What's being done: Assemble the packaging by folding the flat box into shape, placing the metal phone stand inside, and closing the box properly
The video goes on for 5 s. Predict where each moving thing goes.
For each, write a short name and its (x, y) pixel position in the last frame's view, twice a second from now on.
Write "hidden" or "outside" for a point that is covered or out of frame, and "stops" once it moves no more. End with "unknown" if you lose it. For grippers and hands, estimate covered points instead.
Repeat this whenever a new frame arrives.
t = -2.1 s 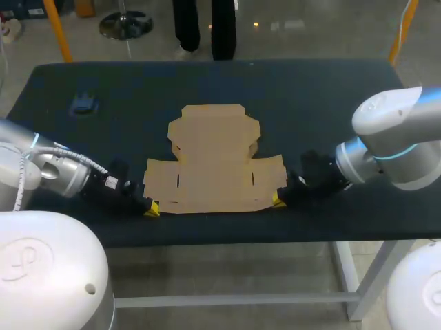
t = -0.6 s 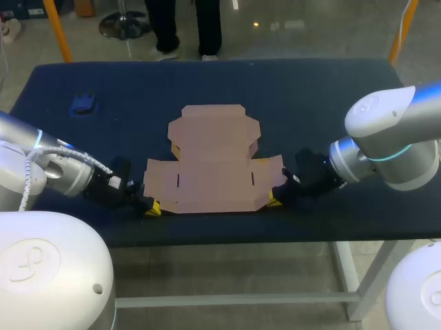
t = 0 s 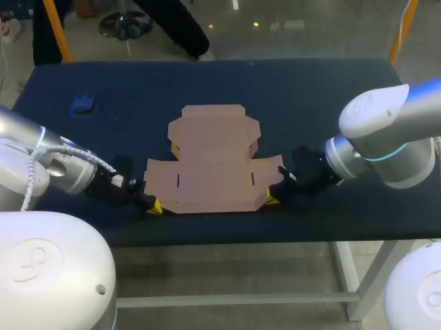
robot's left gripper: (156, 208) (159, 207) (163, 206) (166, 206) (169, 205) (173, 204) (176, 204) (179, 203) (181, 203) (182, 205) (182, 208)
robot's right gripper: (269, 200) (268, 199) (267, 198) (264, 197) (261, 198) (259, 197) (257, 198) (253, 200) (252, 201) (250, 203) (249, 206)

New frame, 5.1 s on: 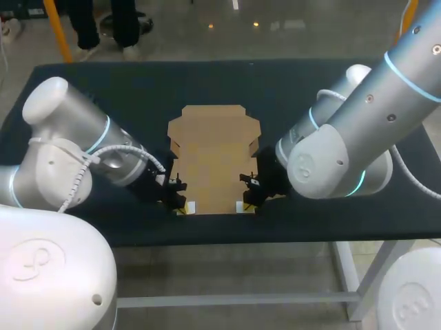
robot's left gripper: (182, 208) (184, 206) (175, 196) (161, 184) (148, 169) (143, 161) (143, 157) (145, 144) (142, 131) (141, 126) (143, 122)
robot's right gripper: (249, 206) (247, 204) (259, 196) (279, 180) (293, 163) (300, 158) (299, 154) (293, 142) (289, 139) (280, 138) (272, 132)

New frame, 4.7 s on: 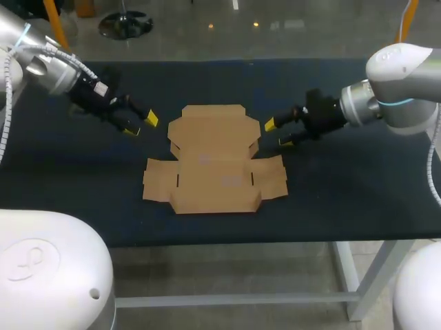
robot's left gripper: (142, 125) (142, 121) (140, 123) (137, 124) (136, 125) (134, 126) (131, 127) (129, 128) (132, 127) (136, 122) (136, 127)
robot's right gripper: (278, 135) (270, 130) (268, 129) (265, 130) (266, 131) (261, 130) (256, 130) (253, 129) (254, 127) (260, 122) (261, 123)

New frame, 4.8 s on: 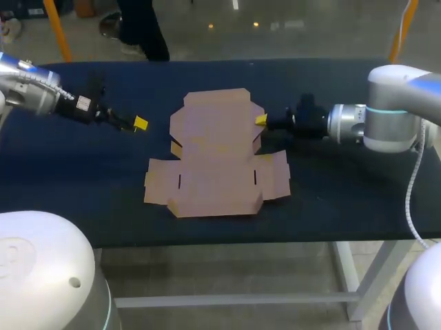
brown cardboard box: (217, 157) (219, 152) (220, 147) (219, 143) (217, 139) (215, 137) (214, 134) (212, 133) (210, 132) stops
robot's left gripper: (135, 125) (137, 124) (142, 119) (149, 110) (155, 103) (165, 101) (169, 99) (172, 99) (178, 98) (182, 98) (183, 98)
robot's right gripper: (261, 123) (261, 118) (266, 113) (264, 108) (263, 106) (262, 103) (260, 100) (258, 99) (256, 97) stops

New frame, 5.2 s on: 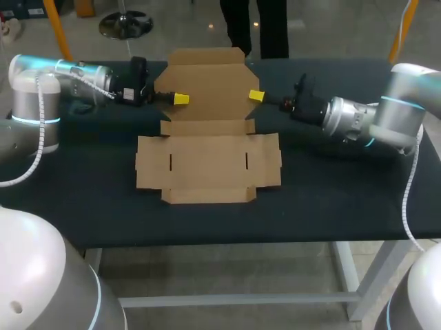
brown cardboard box: (207, 129) (208, 126) (208, 119) (207, 110) (208, 107) (209, 104) (210, 100) (214, 94) (216, 90) (216, 93) (216, 96)
robot's left gripper: (183, 98) (184, 96) (183, 88) (183, 80) (185, 74) (185, 74) (185, 70) (188, 67) (188, 64) (190, 72) (188, 72)
robot's right gripper: (254, 96) (257, 95) (274, 98) (288, 107) (300, 122) (302, 123) (297, 129) (310, 140) (313, 150) (314, 160) (306, 163)

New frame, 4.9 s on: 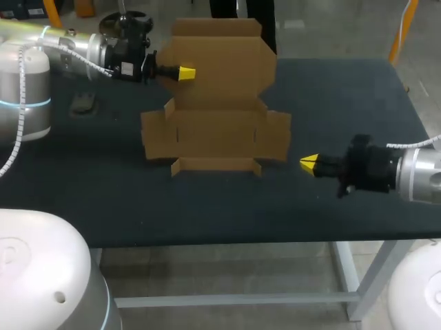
brown cardboard box: (216, 96) (216, 98) (216, 100) (216, 102) (215, 103) stops
robot's left gripper: (189, 72) (188, 75) (189, 78) (189, 81) (187, 83) stops
robot's right gripper: (308, 162) (298, 164) (279, 164) (272, 163) (267, 163) (261, 164) (253, 168) (236, 172) (226, 166) (218, 162) (218, 162)

